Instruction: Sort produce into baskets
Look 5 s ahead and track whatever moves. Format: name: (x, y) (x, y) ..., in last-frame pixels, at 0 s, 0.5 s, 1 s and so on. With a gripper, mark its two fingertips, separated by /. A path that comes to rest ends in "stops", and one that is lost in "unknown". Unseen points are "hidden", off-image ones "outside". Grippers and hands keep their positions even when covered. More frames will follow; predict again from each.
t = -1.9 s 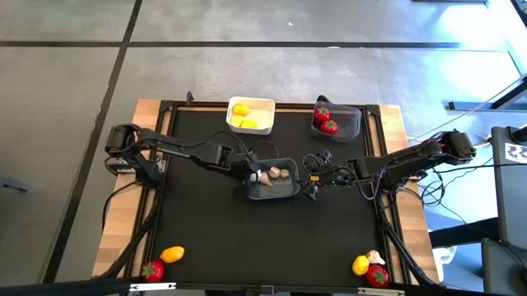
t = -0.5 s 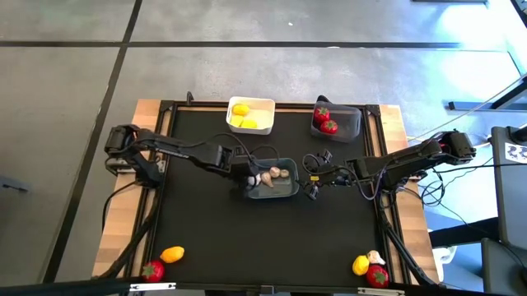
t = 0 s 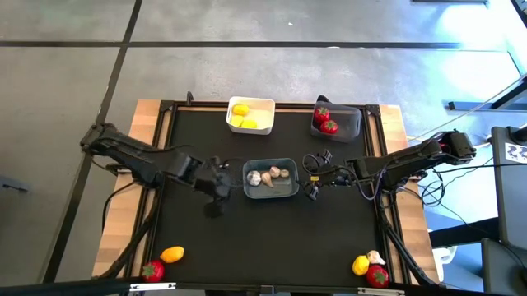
orange lemon: (172, 254) (172, 254) (172, 254) (172, 254) (172, 254) hidden hidden (180, 238) hidden hidden (241, 126)
left gripper: (233, 178)/(223, 200) (223, 192)/(210, 212) (213, 207)/(197, 223) (201, 223)/(181, 236) (184, 242)/(162, 253) (182, 247)/(162, 255) (185, 242)/(166, 250) (187, 236)/(170, 244) (202, 209)/(191, 219) (222, 170)/(218, 182) (236, 134)/(237, 147)
right gripper: (296, 181)/(296, 183) (296, 178)/(296, 184) (296, 175)/(295, 185) (293, 172)/(292, 184) (287, 171)/(286, 182) stops

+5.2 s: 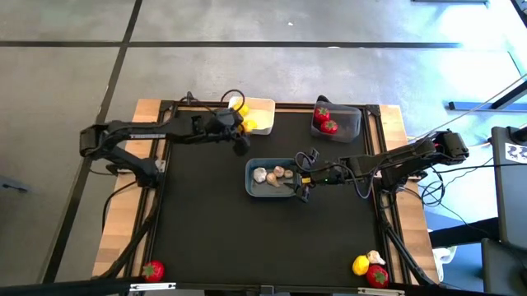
orange lemon: (241, 126) (247, 120) (253, 115) (256, 113) stops
left gripper: (242, 119)/(245, 133) (247, 114)/(250, 128) (251, 108)/(256, 122) (252, 104)/(259, 123) (248, 101)/(254, 121) (238, 128)/(241, 147) (229, 156)/(227, 176) (216, 184)/(208, 203) (202, 203)/(189, 219) (191, 218)/(173, 230) (183, 231)/(162, 240)
right gripper: (286, 168)/(283, 183) (285, 168)/(283, 184) (284, 168)/(282, 184) (284, 169)/(282, 184) (284, 169)/(282, 184) (288, 162)/(284, 181) (293, 156)/(289, 177) stops

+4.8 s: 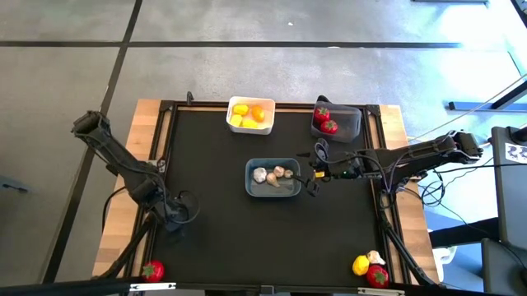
red tomato: (152, 271) (152, 271) (152, 271) (152, 271) (152, 271) (152, 271) (152, 271) (152, 270) (160, 266) (167, 261) (183, 261)
left gripper: (185, 227)/(165, 237) (180, 238)/(158, 246) (174, 249)/(152, 255) (168, 260)/(146, 264) (169, 261)/(146, 263) (169, 263)/(146, 264) (166, 269)/(143, 266) (163, 269)/(143, 265) (170, 262)/(153, 259) (178, 254)/(162, 253) (197, 233)/(187, 235)

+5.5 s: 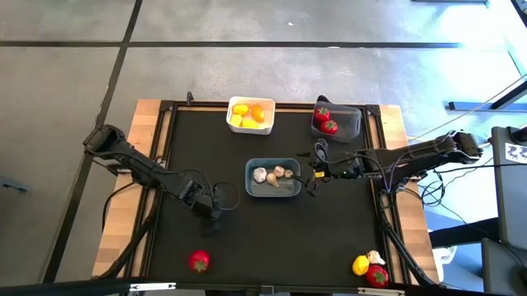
red tomato: (199, 261) (207, 261) hidden (192, 243) (189, 240) (187, 243) (191, 234) (212, 215) (240, 195) (266, 175) (266, 175)
left gripper: (217, 211)/(214, 215) (224, 208)/(214, 222) (211, 233)/(190, 247) (199, 239)/(176, 250) (199, 238)/(176, 249) (197, 240)/(178, 250) (200, 230)/(183, 241) (218, 209)/(205, 223) (242, 187)/(236, 203) (265, 166)/(264, 184) (264, 164)/(264, 187)
right gripper: (296, 155)/(291, 176) (296, 155)/(291, 176) (296, 156)/(291, 177) (294, 157)/(291, 179) (293, 159)/(289, 180) (292, 160)/(288, 180) (293, 162)/(289, 183) (287, 164)/(283, 186) (277, 164)/(275, 187) (268, 165)/(267, 188) (268, 166)/(267, 187)

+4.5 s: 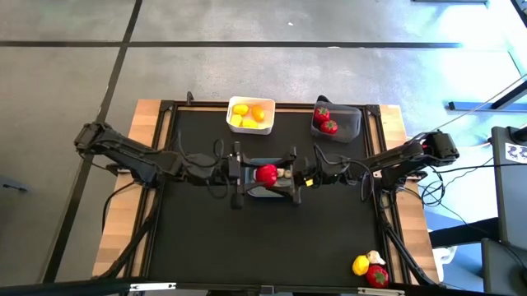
red tomato: (266, 175) (266, 175) (297, 146) (327, 120) (338, 112) (339, 113) (338, 117) stops
left gripper: (265, 166)/(264, 184) (264, 164)/(264, 187) (254, 166)/(253, 188) (251, 172)/(248, 192) (258, 178)/(252, 197) stops
right gripper: (268, 164)/(267, 188) (268, 166)/(267, 187) (299, 137)/(295, 157) (329, 111)/(323, 129) (339, 104)/(333, 122) (341, 105)/(333, 123) (341, 108)/(333, 126) (341, 109)/(333, 128) (338, 134)/(331, 155) (331, 176)/(329, 198) (328, 210)/(335, 230)

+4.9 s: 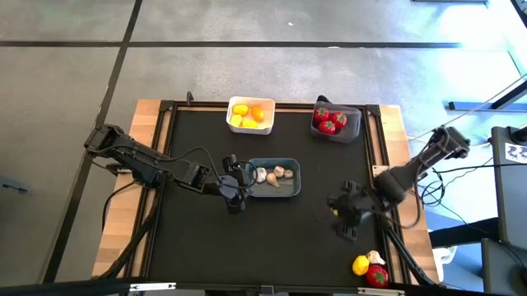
yellow lemon: (361, 265) (361, 265) (361, 265) hidden hidden hidden hidden hidden hidden (279, 134) (272, 119)
left gripper: (258, 178)/(252, 197) (258, 178)/(252, 197) (258, 178)/(252, 197) (258, 178)/(252, 197) (258, 178)/(252, 197) (255, 176)/(250, 196) (248, 172)/(246, 192) (241, 168)/(241, 188) (237, 166)/(239, 186) stops
right gripper: (328, 205)/(333, 225) (331, 231)/(343, 247) (343, 252)/(358, 264) (351, 259)/(369, 271) (352, 260)/(368, 271) (349, 251)/(360, 261) (336, 227)/(345, 238) (324, 204)/(330, 216) (302, 167)/(305, 179) (279, 127)/(277, 140) (273, 113)/(270, 126)

